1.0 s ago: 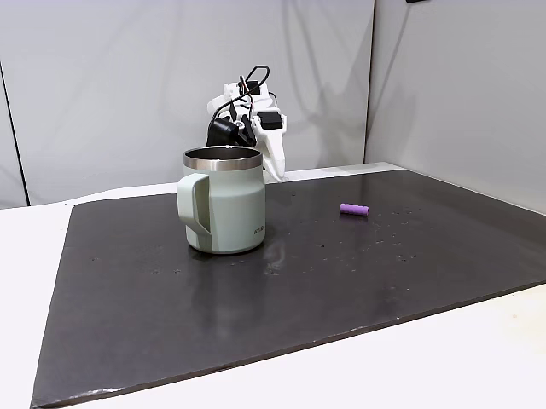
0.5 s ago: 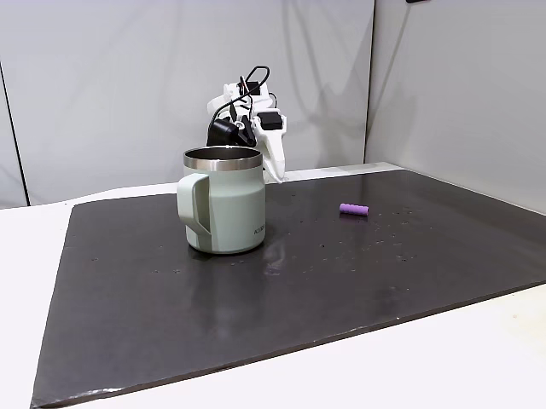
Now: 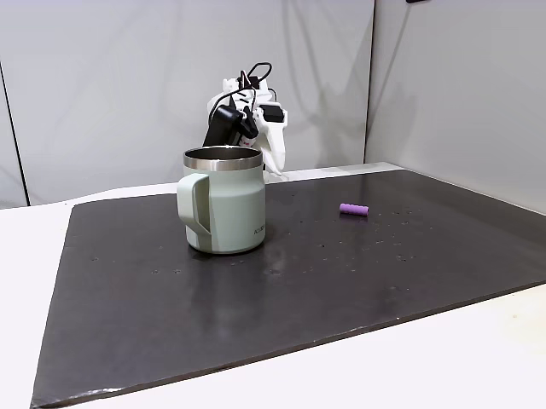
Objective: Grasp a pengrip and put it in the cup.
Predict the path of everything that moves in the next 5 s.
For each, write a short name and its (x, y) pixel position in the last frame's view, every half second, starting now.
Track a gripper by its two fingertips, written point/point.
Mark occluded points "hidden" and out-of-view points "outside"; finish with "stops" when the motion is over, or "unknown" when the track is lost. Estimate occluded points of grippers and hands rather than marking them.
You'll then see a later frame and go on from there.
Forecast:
purple pen grip: (354, 210) (354, 210) (354, 210) (354, 210) (354, 210) (354, 210) (354, 210) (348, 201) (338, 186) (327, 170) (295, 137)
white robot gripper: (278, 175)/(282, 172) (289, 139)/(293, 135) (313, 160)/(316, 157) (331, 175)/(337, 172) (347, 181)/(356, 178) (348, 194)/(360, 189) (344, 203)/(358, 195) (339, 198)/(352, 190) (333, 186)/(344, 179) (327, 174)/(335, 168) (296, 141)/(305, 132)

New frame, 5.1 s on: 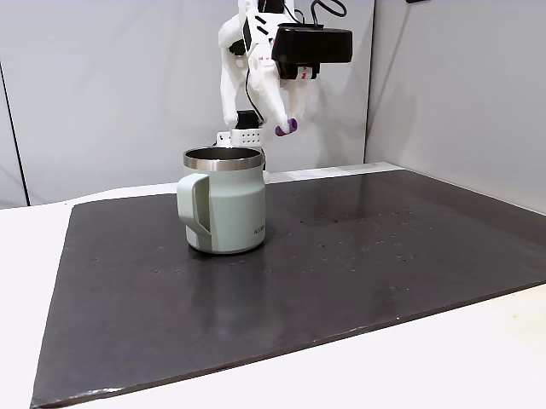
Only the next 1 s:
purple pen grip: (286, 128) (241, 113) (231, 115)
white robot gripper: (287, 132)/(296, 122) (239, 117)/(251, 111) (229, 118)/(241, 112)

